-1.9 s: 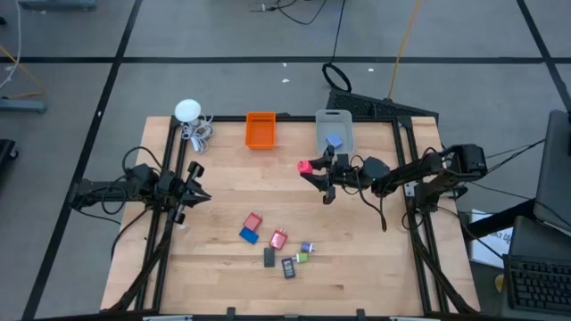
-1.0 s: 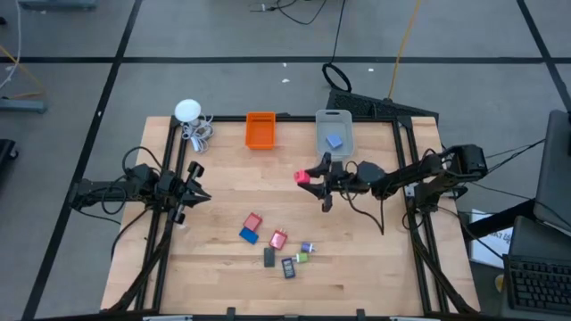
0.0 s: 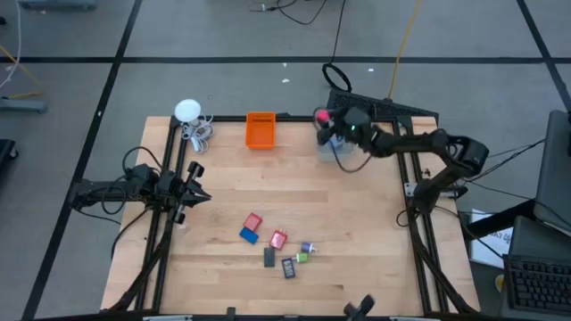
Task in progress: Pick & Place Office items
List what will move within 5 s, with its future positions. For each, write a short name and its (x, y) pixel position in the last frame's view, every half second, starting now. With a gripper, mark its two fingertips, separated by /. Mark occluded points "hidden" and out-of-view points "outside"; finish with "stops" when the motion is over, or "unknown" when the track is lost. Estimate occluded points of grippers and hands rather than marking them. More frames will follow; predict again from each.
pink cube charger: (323, 116) (338, 111) (338, 119) (340, 128) stops
robot's right gripper: (317, 116)/(324, 112) (333, 112)/(340, 108) (334, 121)/(341, 117) (332, 122)/(339, 117) (311, 125)/(318, 117) (301, 215)/(295, 201) (313, 259)/(304, 243) (305, 244)/(300, 227) (305, 238)/(306, 218) (303, 251)/(303, 233) (308, 259)/(305, 241)

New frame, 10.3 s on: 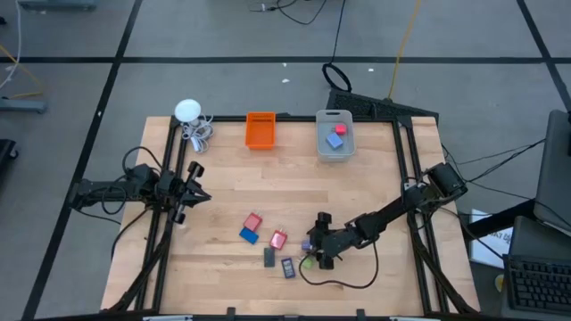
purple charger: (307, 245) (307, 245) (307, 245) (306, 243) (303, 240) (295, 233) (288, 214) (288, 179) (294, 151) (305, 136) (319, 128)
robot's right gripper: (305, 252)/(305, 234) (305, 251)/(305, 235) (305, 249)/(305, 237) (305, 248)/(304, 239) (299, 246)/(299, 237) (293, 243)/(293, 233) (285, 217)/(287, 209) (284, 177)/(287, 171) (290, 148)/(295, 144) (301, 134)/(306, 130) (317, 127)/(323, 124)

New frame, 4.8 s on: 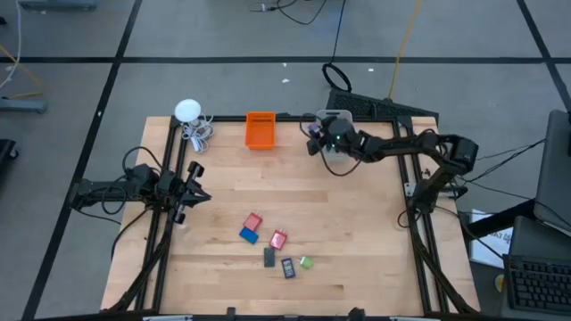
purple charger: (314, 129) (327, 126) stops
robot's right gripper: (310, 128)/(316, 125) (324, 123)/(330, 121) (325, 122)/(331, 120) (325, 122)/(331, 120) (323, 123)/(333, 120) (316, 131)/(325, 127) (300, 149)/(307, 142) (289, 180)/(293, 170) (292, 233)/(292, 220) (311, 252)/(308, 238) (346, 239)/(340, 227)

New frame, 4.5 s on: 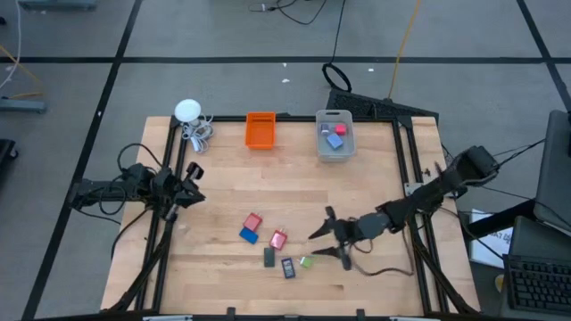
robot's left gripper: (204, 197)/(203, 199) (206, 193)/(205, 194) (215, 189)/(214, 191) (240, 223)/(234, 234) (244, 224)/(249, 235) (248, 223)/(254, 233) (247, 220)/(254, 229) (250, 221)/(261, 233) (257, 214)/(268, 225) stops
robot's right gripper: (311, 252)/(308, 238) (346, 239)/(340, 227) (354, 231)/(349, 219) (353, 228)/(349, 217) stops

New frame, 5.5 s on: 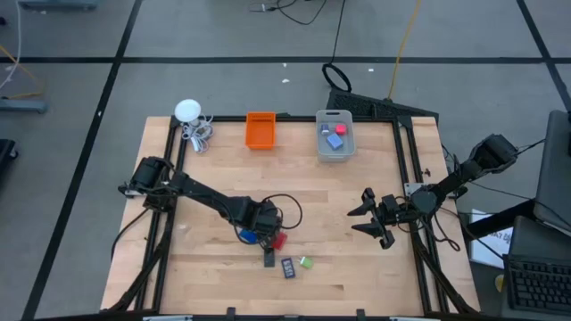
red rectangular charger: hidden (276, 213) (289, 234) (302, 255) (310, 260) (314, 255) (309, 227) (304, 221) (300, 216) stops
robot's left gripper: (262, 217)/(268, 227) (276, 210)/(280, 223) (295, 240)/(293, 256) (307, 253)/(303, 269) (316, 269)/(311, 284) (317, 248)/(315, 262) (312, 218)/(312, 232) (302, 207)/(302, 222) stops
robot's right gripper: (352, 227)/(348, 215) (352, 227)/(348, 215) (352, 227)/(348, 215) (352, 227)/(348, 216) (351, 227)/(348, 216) (343, 233)/(340, 221) (326, 230)/(325, 217) (305, 218)/(304, 197) (304, 228)/(298, 205) (301, 225)/(297, 202) (300, 220)/(297, 205)

